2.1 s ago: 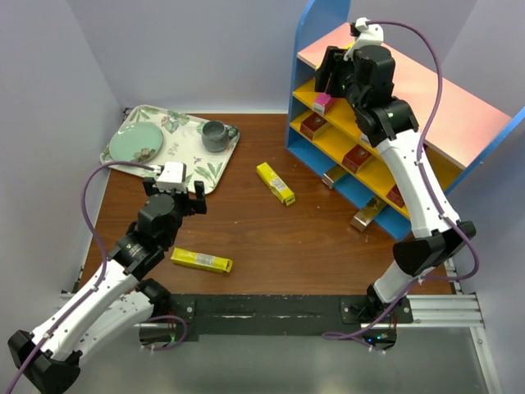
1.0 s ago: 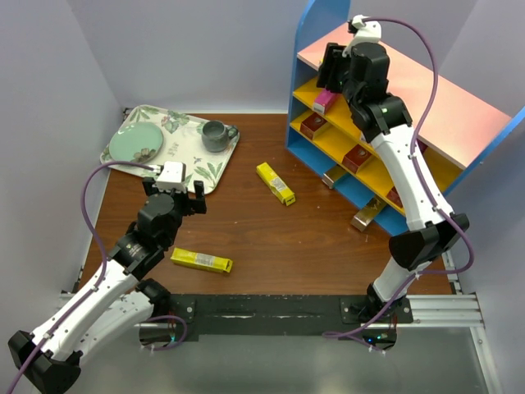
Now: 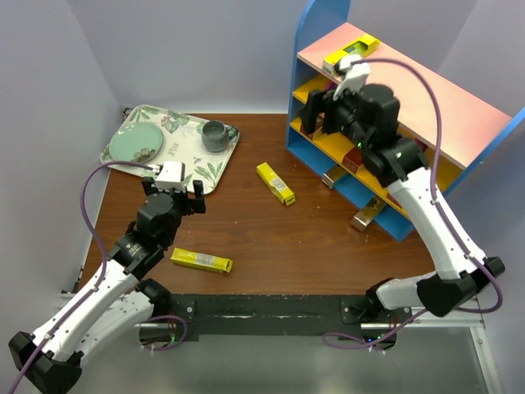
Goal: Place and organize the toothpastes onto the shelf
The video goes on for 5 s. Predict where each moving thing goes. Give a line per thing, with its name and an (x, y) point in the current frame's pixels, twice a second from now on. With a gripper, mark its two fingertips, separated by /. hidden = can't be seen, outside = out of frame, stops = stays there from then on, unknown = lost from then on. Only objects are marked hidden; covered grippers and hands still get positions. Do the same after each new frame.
robot's left gripper: (169, 184)/(201, 186) (173, 186)/(204, 191) (206, 222)/(235, 231) (211, 251)/(237, 262) (219, 257)/(241, 268) (213, 258)/(234, 268) (210, 263)/(229, 271) (214, 262)/(231, 270) (217, 260)/(234, 268) (218, 261)/(228, 267) (222, 262)/(226, 264)
robot's right gripper: (299, 111)/(327, 103) (278, 201)/(300, 187) (286, 225)/(306, 212) (291, 228)/(313, 216) stops

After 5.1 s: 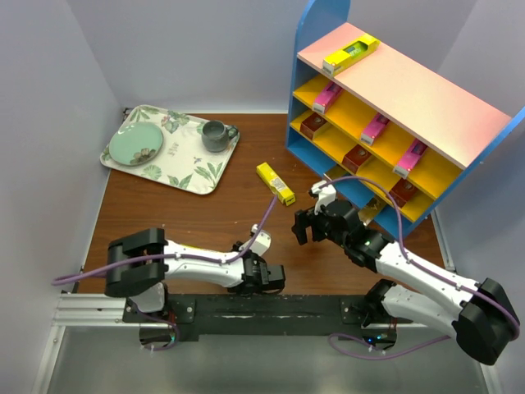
yellow toothpaste box: (203, 254) hidden hidden (248, 203) (257, 203) (263, 202) (267, 199) (268, 199) (266, 200) (256, 204) (251, 205)
robot's left gripper: (225, 260)/(228, 262) (230, 234)/(235, 235) (238, 207)/(242, 207) (247, 198)/(250, 198) (253, 199)/(256, 199) (255, 198)/(258, 198) (238, 188)/(260, 192) (241, 203)/(266, 211) (251, 198)/(272, 202) (261, 200)/(268, 201) (251, 199)/(254, 198)
robot's right gripper: (292, 228)/(315, 217) (287, 232)/(308, 220) (273, 237)/(289, 219) (263, 233)/(276, 210) (254, 219)/(267, 195) (253, 217)/(259, 204) (259, 219)/(263, 211) (271, 223)/(276, 217) (270, 229)/(277, 223) (265, 234)/(272, 228) (262, 233)/(277, 218)

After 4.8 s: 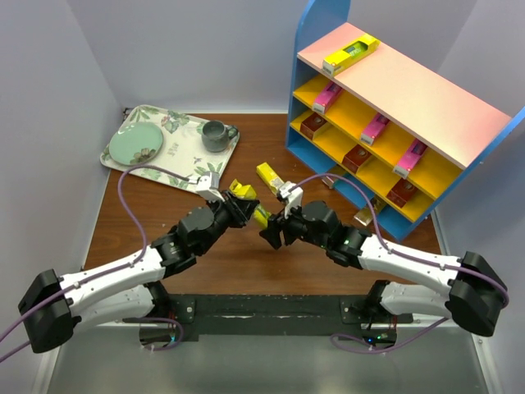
yellow toothpaste box: (252, 204) (249, 207) (253, 207) (256, 204) (265, 163) (293, 103) (350, 72) hidden hidden (383, 79) (382, 80)
robot's left gripper: (254, 200)/(257, 200) (245, 197)/(248, 196) (249, 198)/(251, 196) (246, 194)/(255, 188) (214, 143)/(238, 138) (159, 152)/(191, 147) (166, 168)/(198, 166) (167, 168)/(198, 166) (170, 169)/(201, 168) stops
robot's right gripper: (260, 233)/(274, 220) (267, 237)/(281, 220) (262, 231)/(274, 214) (264, 225)/(270, 216) (271, 190)/(280, 182) (296, 136)/(309, 131) (345, 97)/(359, 96) (366, 100)/(380, 101) (375, 100)/(389, 102) (372, 99)/(393, 104) (369, 101)/(396, 107)

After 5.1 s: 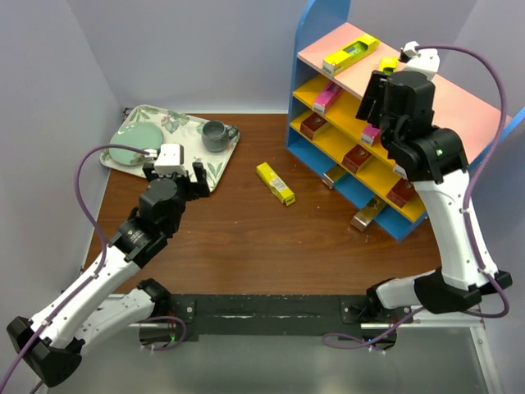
robot's right gripper: (370, 100)/(399, 106) (358, 99)/(388, 104) (348, 101)/(376, 104) (348, 114)/(377, 113) (318, 116)/(345, 107) (324, 106)/(353, 99) (329, 102)/(359, 96) (321, 109)/(352, 98) (279, 173)/(302, 155) (277, 195)/(297, 181) (277, 199)/(294, 187)

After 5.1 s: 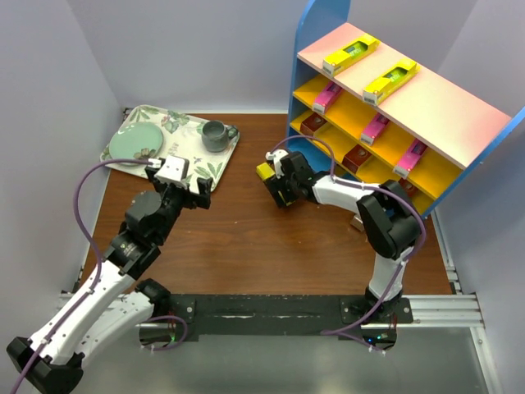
yellow toothpaste box: (275, 184) (275, 186) (279, 198) (280, 212) (277, 219) (275, 222) (273, 224) (274, 223) (269, 210) (256, 187) (252, 185)
robot's left gripper: (179, 169)/(211, 178) (194, 170)/(223, 185) (214, 177)/(237, 201) (248, 208)/(259, 240) (259, 212)/(264, 241) (270, 211)/(272, 234) (272, 216)/(273, 230) (272, 220)/(273, 226) (270, 216)/(271, 221) (255, 191)/(259, 194) (255, 192)/(259, 191)
robot's right gripper: (276, 200)/(292, 189) (276, 200)/(286, 193) (285, 213)/(294, 207) (289, 225)/(296, 220) (289, 234)/(295, 229) (287, 238)/(293, 232) (287, 241)/(293, 235) (287, 236)/(297, 225) (296, 219)/(313, 204) (298, 217)/(318, 202) (272, 227)/(290, 208)

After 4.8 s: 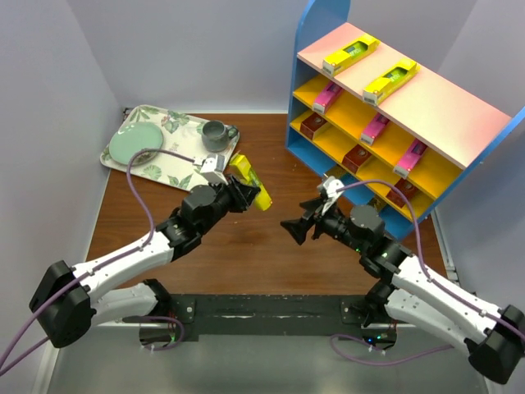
yellow toothpaste box: (251, 181) (253, 189) (254, 188) (255, 185) (259, 179) (283, 163) (341, 128) (400, 92) (429, 83) (433, 98) (433, 106)
robot's left gripper: (255, 188)/(259, 188) (260, 196)/(262, 194) (262, 195)/(264, 193) (260, 195)/(265, 192) (236, 179)/(252, 175) (197, 162)/(223, 165) (162, 172)/(195, 174) (156, 173)/(190, 174) (156, 174)/(189, 174) (159, 174)/(192, 175) (162, 174)/(195, 176)
robot's right gripper: (281, 222)/(298, 204) (260, 225)/(279, 205) (262, 217)/(276, 203) (265, 211)/(274, 202) (271, 205)/(280, 197) (279, 193)/(290, 186) (329, 128)/(345, 124) (383, 97)/(400, 97) (420, 116)/(436, 120) (417, 125)/(432, 130) (411, 124)/(436, 135)

